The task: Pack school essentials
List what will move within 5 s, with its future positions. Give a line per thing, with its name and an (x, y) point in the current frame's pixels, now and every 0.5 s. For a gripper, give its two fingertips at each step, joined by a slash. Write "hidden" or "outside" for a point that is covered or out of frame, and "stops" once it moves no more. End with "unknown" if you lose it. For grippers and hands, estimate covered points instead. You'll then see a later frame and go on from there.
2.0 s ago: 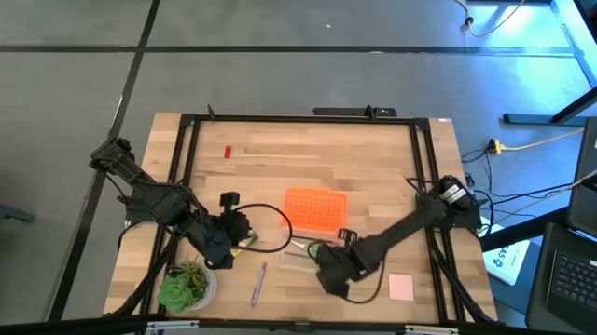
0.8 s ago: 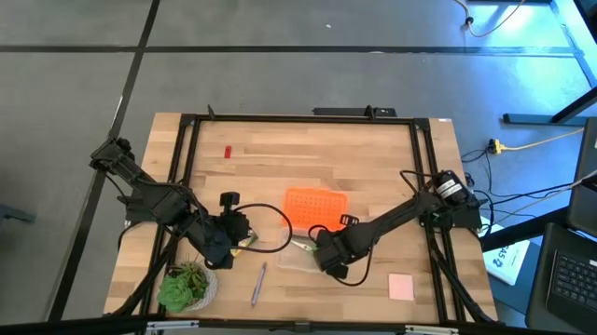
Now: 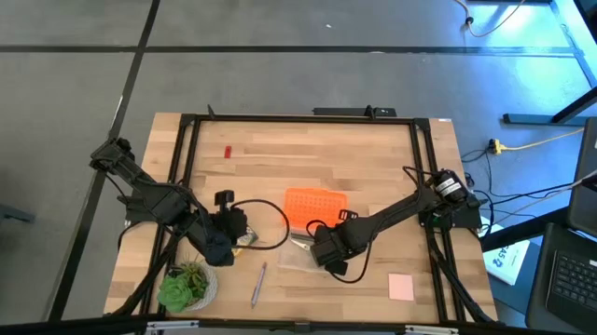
robot's left gripper: (246, 227)/(246, 233) (233, 229)/(234, 234) (231, 233)/(233, 238) (232, 232)/(233, 237) (231, 235)/(233, 239) (231, 233)/(233, 238) (230, 228)/(237, 246) (231, 228)/(239, 250) (232, 225)/(243, 245) (234, 228)/(243, 249) (236, 229)/(245, 250)
robot's right gripper: (337, 245)/(339, 238) (324, 250)/(325, 241) (327, 275)/(326, 265) (319, 274)/(318, 264) (312, 267)/(312, 258) stops

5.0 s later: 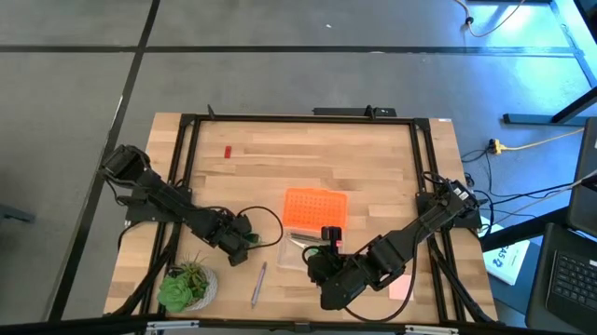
yellow and green crayon box: (243, 239) (243, 239) (243, 239) (243, 237) (259, 240) (279, 244) (298, 248) (309, 248) stops
robot's left gripper: (236, 229)/(245, 250) (238, 227)/(246, 248) (241, 230)/(246, 244) (242, 235)/(245, 243) (253, 247)/(255, 254) (276, 258)/(276, 266) (294, 250)/(294, 257) (300, 252)/(300, 259) (300, 257)/(300, 264) stops
robot's right gripper: (309, 269)/(309, 260) (309, 269)/(309, 260) (309, 269)/(309, 260) (309, 269)/(309, 260) (309, 269)/(309, 260) (309, 260)/(310, 250) (314, 252)/(316, 242) (316, 266)/(317, 257) (315, 272)/(315, 262) stops

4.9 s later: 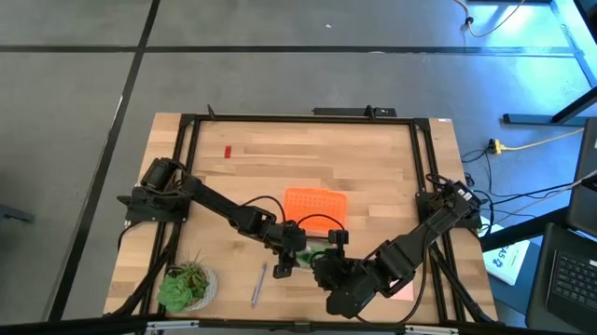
robot's left gripper: (300, 254)/(299, 266) (302, 248)/(302, 263) (304, 237)/(305, 252) (283, 233)/(284, 249) (257, 244)/(257, 262) (248, 249)/(249, 267) (249, 253)/(251, 271) (253, 270)/(255, 287) (258, 268)/(263, 284) stops
robot's right gripper: (314, 273)/(315, 263) (314, 273)/(315, 263) (314, 273)/(315, 263) (312, 274)/(313, 264) (312, 275)/(312, 264) (313, 282)/(313, 272) (340, 307)/(340, 297) (352, 309)/(353, 299) (348, 305)/(350, 295) stops

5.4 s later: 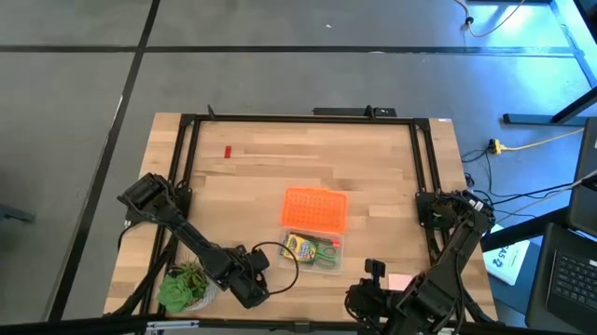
robot's left gripper: (258, 268)/(266, 281) (252, 261)/(260, 274) (252, 260)/(258, 275) (248, 279)/(239, 294) (257, 283)/(246, 297) (259, 287)/(247, 300) (257, 287)/(248, 296) (256, 288)/(249, 295) (256, 287)/(254, 289) (256, 289)/(255, 290) (260, 287)/(259, 289)

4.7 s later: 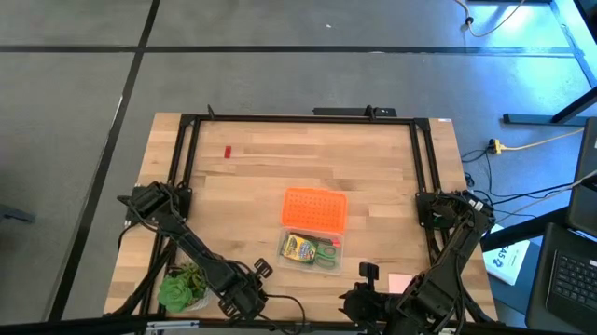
robot's left gripper: (257, 288)/(255, 290) (262, 287)/(260, 289) (269, 288)/(267, 290) (297, 276)/(295, 278) (317, 265)/(316, 268) (319, 266)/(318, 268) (319, 264)/(318, 267) (317, 264)/(317, 267) (317, 265)/(316, 268) (317, 263)/(316, 270) (303, 238)/(303, 245)
robot's right gripper: (340, 309)/(340, 298) (340, 309)/(340, 298) (340, 309)/(340, 298) (341, 309)/(341, 298) (341, 297)/(342, 287) stops

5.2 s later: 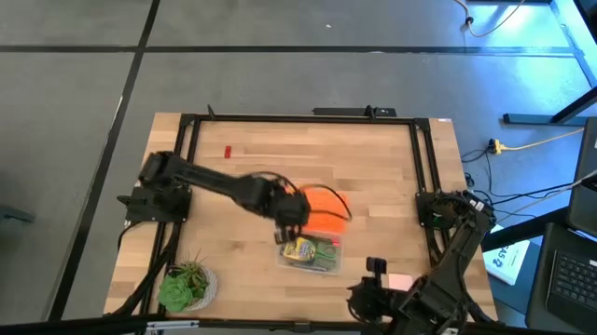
robot's left gripper: (291, 211)/(292, 219) (237, 152)/(243, 156) (223, 155)/(230, 159) (228, 163)/(234, 166) (233, 162)/(240, 163) (227, 159)/(233, 160) (226, 159)/(232, 160) (226, 160)/(233, 160) (226, 162)/(233, 163) stops
robot's right gripper: (346, 298)/(347, 287) (332, 276)/(334, 267) (317, 228)/(322, 221) (313, 208)/(318, 200) (312, 197)/(317, 189) (304, 178)/(309, 171) (283, 182)/(285, 174) stops

